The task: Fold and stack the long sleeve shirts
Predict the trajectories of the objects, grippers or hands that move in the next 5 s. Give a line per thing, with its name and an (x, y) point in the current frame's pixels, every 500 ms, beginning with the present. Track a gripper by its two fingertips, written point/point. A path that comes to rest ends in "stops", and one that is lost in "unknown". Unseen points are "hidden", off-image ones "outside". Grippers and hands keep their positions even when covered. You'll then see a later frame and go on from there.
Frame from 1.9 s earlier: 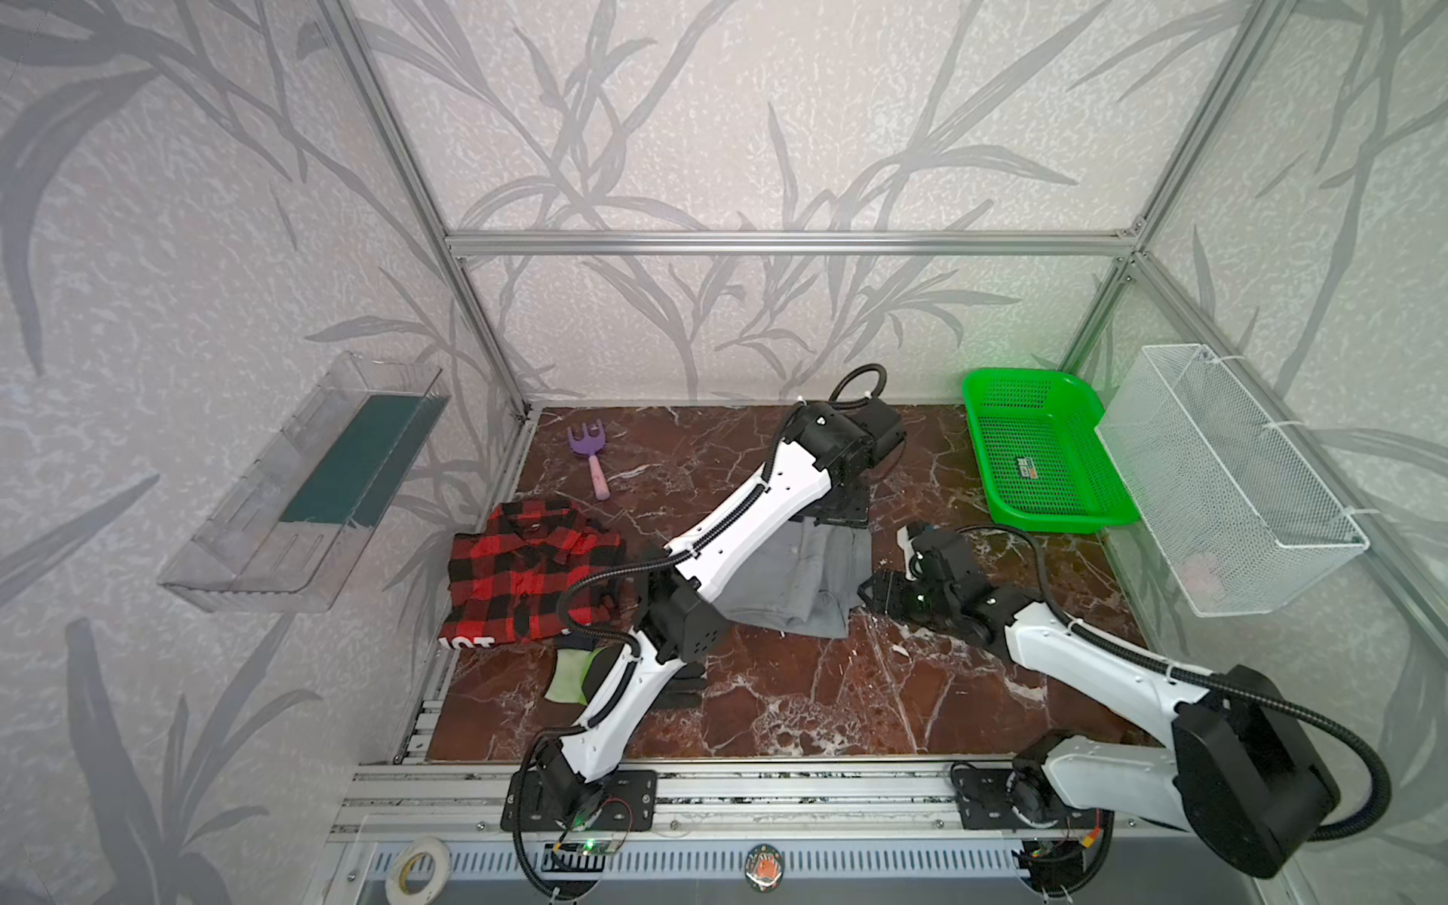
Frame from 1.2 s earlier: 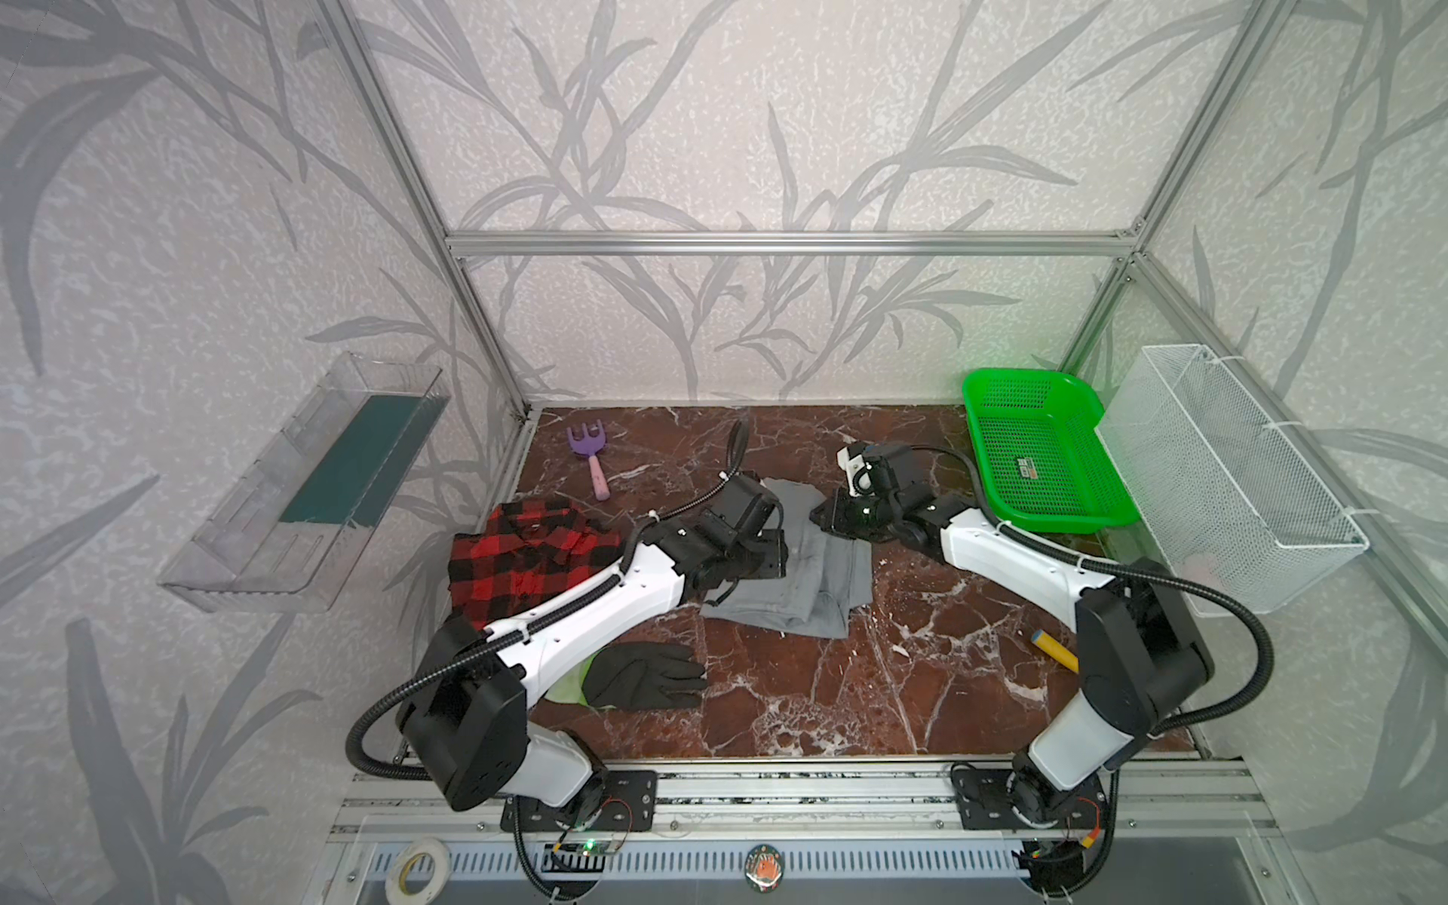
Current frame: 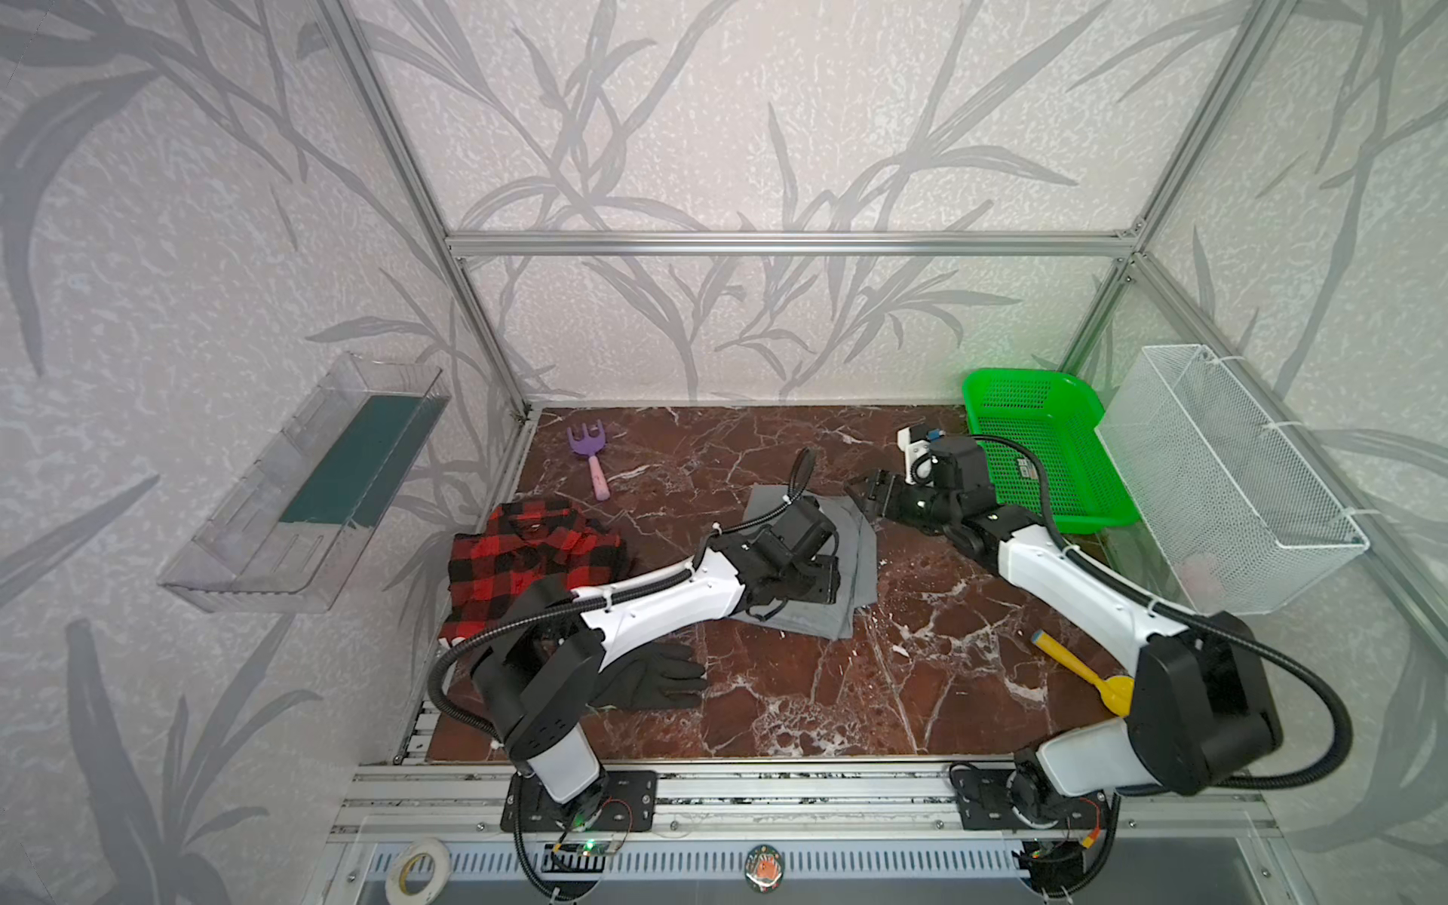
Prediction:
grey collared shirt: (801, 561) (801, 561) (801, 561) (799, 561) (793, 560) (792, 559) (849, 571) (915, 586) (968, 592) (968, 566) (890, 598)
robot's left gripper: (811, 578)/(841, 582) (799, 560)/(831, 564) (781, 570)/(811, 571) (779, 577)/(808, 577) (781, 581)/(810, 578) (783, 582)/(812, 579) (762, 545)/(798, 538) (727, 519)/(762, 509) (720, 546)/(752, 534) (714, 553)/(742, 540) (698, 560)/(726, 546)
robot's right gripper: (847, 484)/(880, 496) (888, 525)/(922, 551) (867, 549)/(898, 567) (845, 553)/(875, 563) (837, 566)/(859, 572) (837, 560)/(840, 560) (878, 546)/(882, 547) (971, 536)/(977, 535) (982, 557)/(987, 555) (961, 539)/(966, 536) (837, 602)/(840, 599)

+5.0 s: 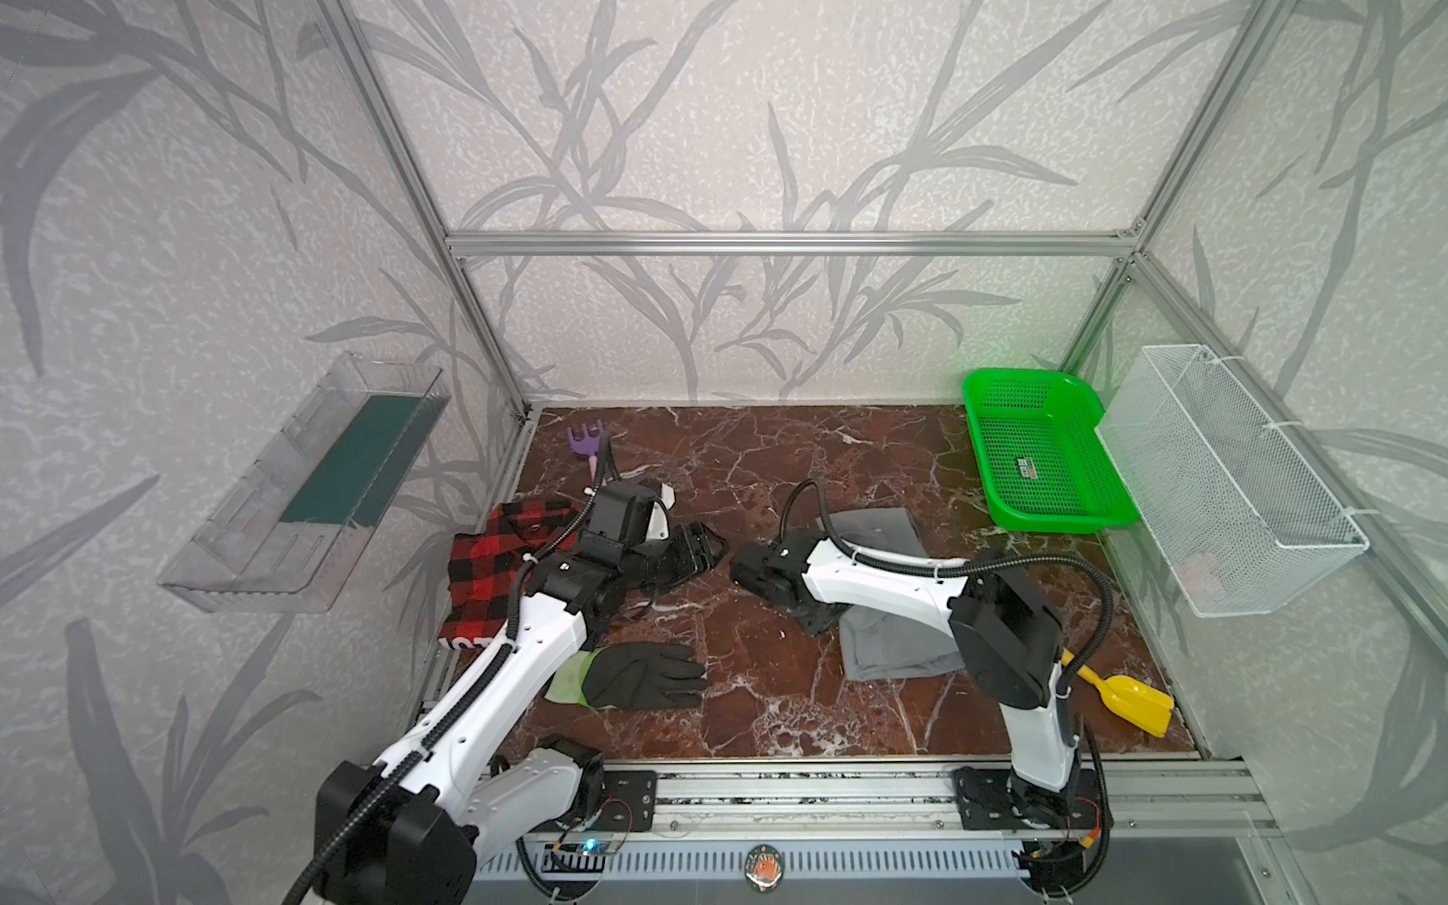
grey collared shirt: (891, 597) (869, 611) (866, 613) (864, 611) (866, 611) (851, 611) (862, 629) (860, 629) (860, 629) (853, 628) (842, 627)
robot's left gripper: (699, 560)/(727, 546) (692, 563)/(720, 549) (701, 583)/(729, 570) (750, 621)/(779, 618) (769, 649)/(796, 650) (803, 620)/(829, 621) (803, 567)/(833, 563) (738, 576)/(780, 572) (729, 643)/(771, 643) (735, 659)/(776, 657) (737, 660)/(779, 659)
robot's right gripper: (841, 599)/(844, 596) (787, 630)/(811, 616) (817, 576)/(845, 567) (863, 587)/(886, 583) (908, 628)/(928, 628) (866, 677)/(884, 677) (791, 684)/(814, 685) (837, 620)/(873, 616) (919, 619)/(956, 623) (878, 627)/(901, 627) (890, 611)/(928, 611)

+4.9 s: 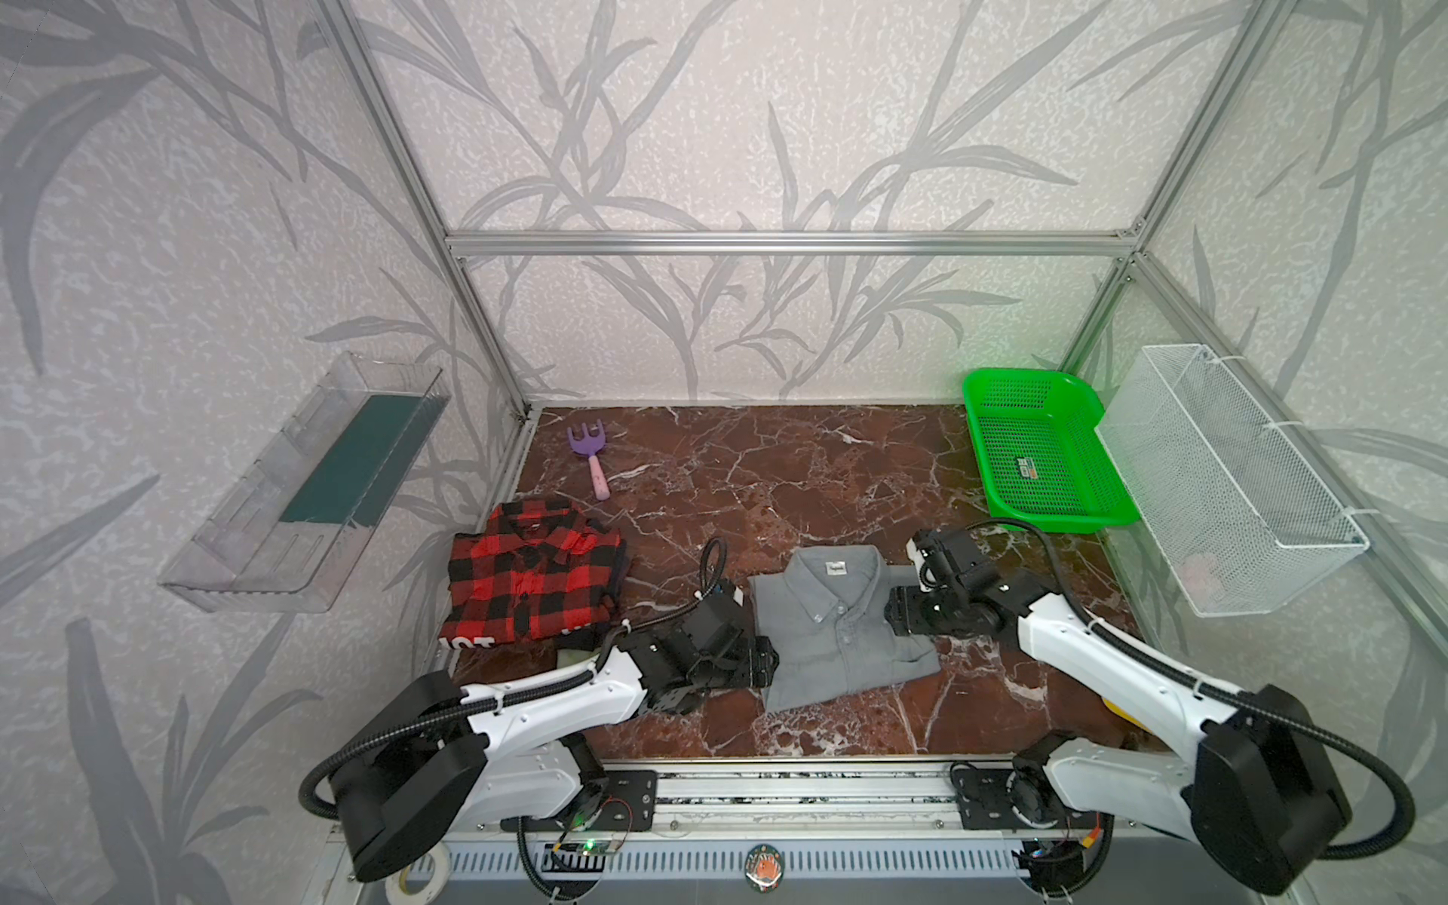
grey collared shirt: (842, 627) (842, 626) (842, 624) (808, 602) (674, 543) (609, 554) (555, 563) (535, 569) stops
robot's left gripper: (736, 660)/(778, 659) (763, 649)/(795, 648) (792, 646)/(793, 646) (773, 598)/(773, 598) (622, 540)/(622, 540) (525, 561)/(525, 561) (481, 567)/(498, 554) (467, 573)/(521, 526) (487, 572)/(543, 529) (500, 566)/(555, 526) (540, 558)/(594, 532)
robot's right gripper: (887, 613)/(924, 614) (887, 629)/(924, 631) (867, 620)/(884, 621) (839, 616)/(842, 616) (714, 560)/(717, 560) (619, 577)/(622, 576) (577, 562)/(580, 562) (557, 571)/(560, 571) (570, 582)/(611, 579) (632, 521)/(682, 515) (864, 482)/(923, 476)

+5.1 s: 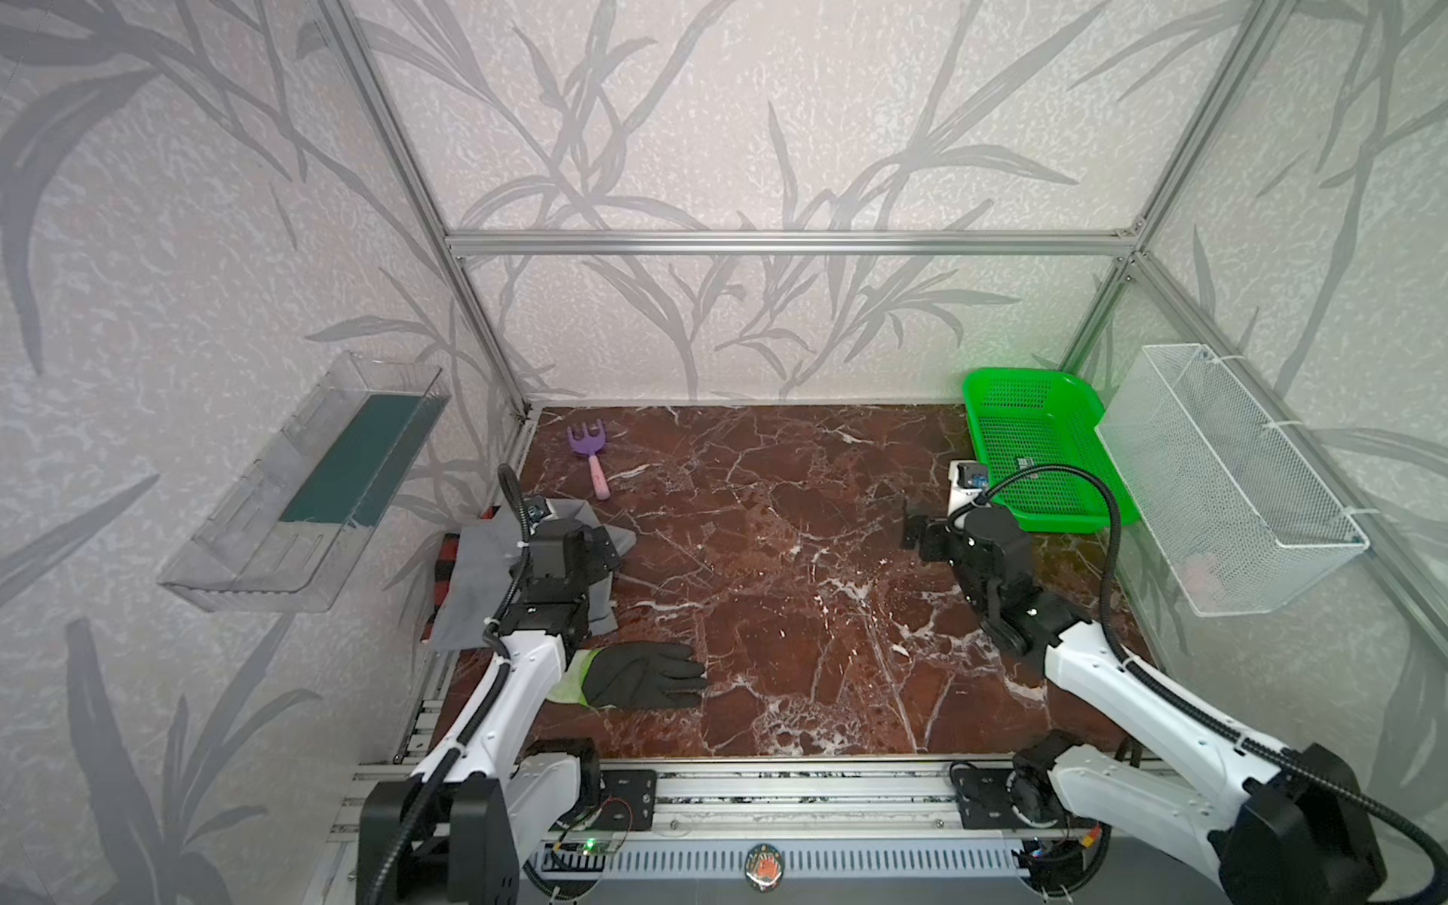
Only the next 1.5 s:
robot's left gripper: (542, 556)/(596, 531) (554, 540)/(608, 525) (555, 527)/(609, 513) (557, 525)/(611, 511)
robot's right gripper: (904, 500)/(965, 497) (973, 529)/(1036, 536) (961, 528)/(1017, 532) (938, 528)/(990, 526)

